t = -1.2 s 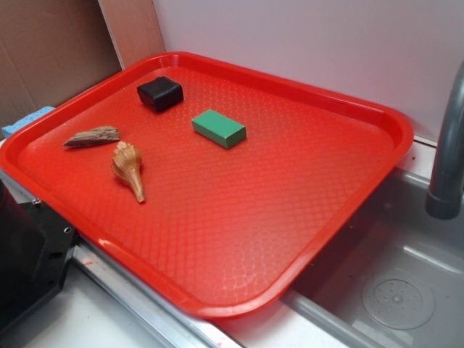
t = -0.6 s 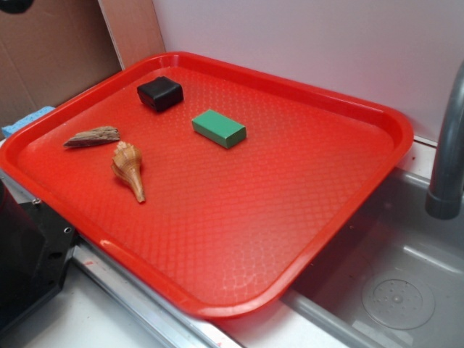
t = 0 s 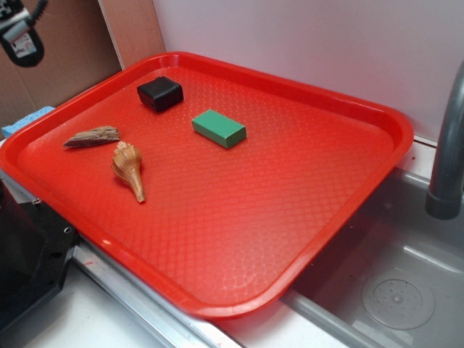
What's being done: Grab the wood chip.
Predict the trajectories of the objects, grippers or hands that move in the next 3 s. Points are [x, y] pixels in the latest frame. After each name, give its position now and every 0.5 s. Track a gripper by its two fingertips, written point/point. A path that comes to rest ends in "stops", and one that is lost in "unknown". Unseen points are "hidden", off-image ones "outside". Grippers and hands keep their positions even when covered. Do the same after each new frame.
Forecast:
brown wood chip: [94, 137] [94, 137] [95, 136] [96, 136] [97, 135] [91, 117] [94, 76]
robot's right gripper: [27, 37]/[39, 57] [52, 67]/[54, 90] [70, 95]/[77, 123] [84, 127]/[90, 154] [94, 130]/[98, 148] [87, 123]/[97, 136] [83, 79]/[99, 87]

